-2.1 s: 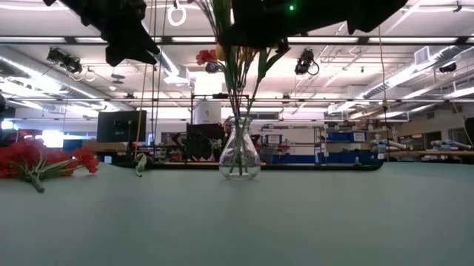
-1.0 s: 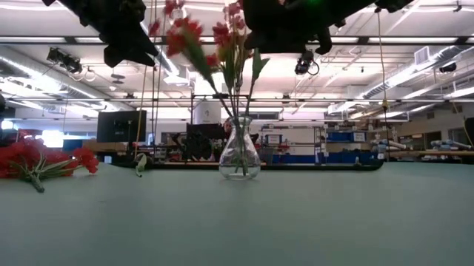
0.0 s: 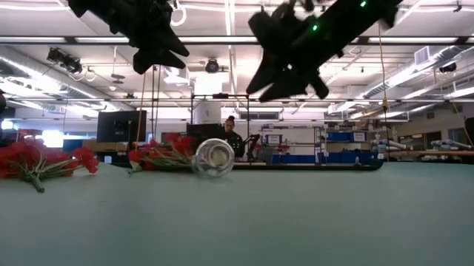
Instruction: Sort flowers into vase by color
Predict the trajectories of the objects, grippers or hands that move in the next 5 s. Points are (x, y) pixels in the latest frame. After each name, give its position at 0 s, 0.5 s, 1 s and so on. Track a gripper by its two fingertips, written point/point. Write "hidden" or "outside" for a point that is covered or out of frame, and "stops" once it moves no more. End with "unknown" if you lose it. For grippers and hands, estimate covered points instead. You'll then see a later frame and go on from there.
clear glass vase: (213, 158) (197, 158) (192, 157) (193, 157) (192, 157) (191, 157) (235, 158) (263, 159) (265, 159) (267, 159) (261, 158)
red blossom spray: (181, 153) (175, 152) (172, 151) (172, 151) (172, 151) (178, 154) (195, 152) (198, 153) (195, 154) (197, 154) (203, 157)
yellow tulip: (194, 160) (190, 160) (188, 160) (189, 160) (189, 160) (194, 160) (209, 155) (212, 155) (209, 158) (211, 158) (214, 158)
yellow tulip: (210, 160) (208, 161) (207, 161) (208, 161) (208, 161) (213, 163) (222, 157) (220, 156) (217, 158) (218, 158) (221, 157)
robot's left gripper: (184, 66)/(188, 55) (155, 83)/(160, 73) (125, 100)/(130, 92) (121, 102)/(126, 95) (120, 102)/(125, 95) (120, 102)/(126, 95) (121, 102)/(127, 94) (140, 94)/(147, 85) (144, 95)/(152, 86) stops
robot's right gripper: (248, 92)/(259, 100) (222, 99)/(233, 112) (190, 128)/(205, 141) (182, 153)/(198, 164) (178, 152)/(200, 168) (189, 170)/(209, 179) (221, 171)/(230, 174) (233, 152)/(238, 155) (242, 148)/(259, 155) (241, 170)/(254, 173) (244, 169)/(248, 170)

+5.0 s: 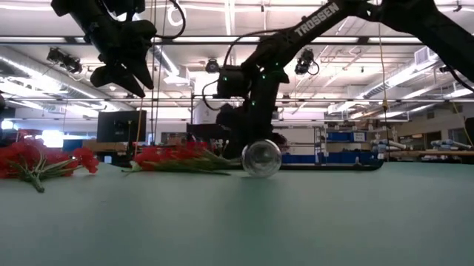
clear glass vase: (261, 158) (249, 134) (249, 143) (246, 149) stops
red blossom spray: (203, 157) (195, 92) (203, 72) (211, 59) (195, 64) (190, 71) (196, 74) (198, 75) (199, 75) (204, 80) (207, 80)
yellow tulip: (214, 158) (207, 101) (220, 83) (228, 72) (229, 76) (228, 81) (228, 84) (228, 84) (229, 85) (224, 86) (228, 86)
yellow tulip: (221, 157) (212, 100) (225, 85) (234, 76) (234, 78) (232, 83) (233, 87) (234, 89) (236, 91) stops
robot's left gripper: (143, 96)/(152, 89) (144, 96)/(152, 88) (147, 47)/(151, 40) (151, 40)/(156, 31) (151, 34)/(154, 23) (146, 35)/(150, 23) (146, 35)/(150, 23) (146, 35)/(150, 23) (147, 27)/(151, 15) (136, 1)/outside (135, 13)/(139, 1)
robot's right gripper: (244, 169)/(248, 170) (228, 120)/(230, 120) (235, 103)/(237, 103) (230, 119)/(232, 117) (227, 119)/(231, 114) (228, 115)/(232, 115) (227, 115)/(228, 115) (223, 109)/(227, 111) (226, 108)/(231, 111) (224, 106)/(232, 112) (237, 94)/(249, 100)

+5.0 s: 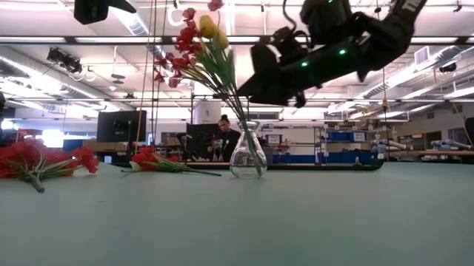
long-stemmed red flower bunch: (172, 163) (172, 163) (172, 163) (172, 163) (172, 163) (172, 163) (162, 151) (150, 135) (139, 116) (133, 76) (127, 37)
robot's left gripper: (135, 13)/(139, 1) (136, 36)/(141, 25) (142, 107)/(151, 97) (167, 144)/(173, 139) (167, 154)/(172, 152) (168, 166)/(184, 158) (163, 176)/(178, 171) (169, 166)/(170, 166) (123, 119)/(125, 118) (112, 80)/(114, 78) (52, 28)/(54, 24)
robot's right gripper: (237, 94)/(249, 100) (267, 65)/(274, 76) (278, 51)/(283, 67) (307, 58)/(315, 75) (325, 84)/(335, 98) (328, 90)/(339, 102) (330, 92)/(341, 105) (330, 93)/(341, 105) (332, 102)/(347, 115) (321, 79)/(335, 100) (315, 45)/(327, 72)

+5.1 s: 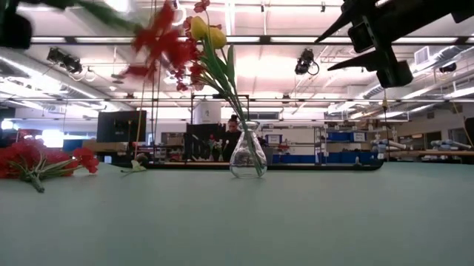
long-stemmed red flower bunch: (126, 30) (196, 16) (267, 2) (271, 9) (268, 22) (264, 26) (262, 44) (254, 69) (249, 75) (245, 76) (245, 76)
robot's left gripper: outside outside outside outside (267, 25)/(271, 1) (215, 40)/(220, 16) (183, 75)/(194, 57) (167, 88)/(178, 73) (135, 96)/(144, 86) (94, 138)/(107, 134) (104, 154)/(121, 151)
robot's right gripper: (316, 43)/(328, 69) outside outside/(288, 15) outside/(268, 2) (266, 4)/(266, 6) (256, 5)/(256, 6) (252, 31)/(252, 32) (242, 59)/(245, 61) (261, 68)/(272, 82) (309, 63)/(325, 79) (318, 54)/(337, 73)

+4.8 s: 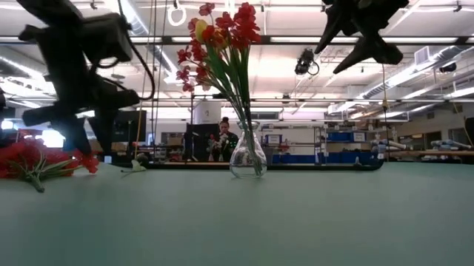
pale rosebud stem: (134, 166) (134, 166) (134, 166) (125, 167) (119, 154) (121, 108) (125, 47) (88, 24) hidden hidden hidden
robot's left gripper: (91, 155)/(110, 152) (117, 150)/(132, 147) (131, 164)/(143, 160) (132, 172)/(138, 171) (130, 160)/(131, 160) (140, 98)/(141, 98) (146, 23)/(146, 22) outside outside outside outside
robot's right gripper: (316, 54)/(334, 73) (320, 57)/(340, 74) (319, 62)/(338, 78) (323, 63)/(341, 79) (324, 62)/(339, 76) (323, 64)/(338, 76) (323, 64)/(337, 76) (323, 63)/(338, 76) (322, 63)/(338, 76) (321, 60)/(336, 74) (318, 57)/(333, 72)

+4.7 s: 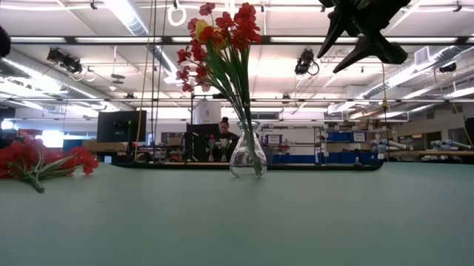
dark tulip with green leaf: hidden hidden hidden hidden hidden hidden hidden hidden hidden (432, 140) (345, 78)
robot's left gripper: outside outside outside outside outside outside (103, 28)/outside (107, 64)/(112, 39) (109, 61)/(115, 34) (112, 53)/(119, 25) (125, 31)/(125, 0)
robot's right gripper: (319, 58)/(334, 72) (320, 55)/(334, 70) (319, 52)/(334, 68) (319, 49)/(335, 65) (320, 42)/(335, 60) (314, 40)/(326, 62) outside outside outside outside (320, 73)/(320, 75)

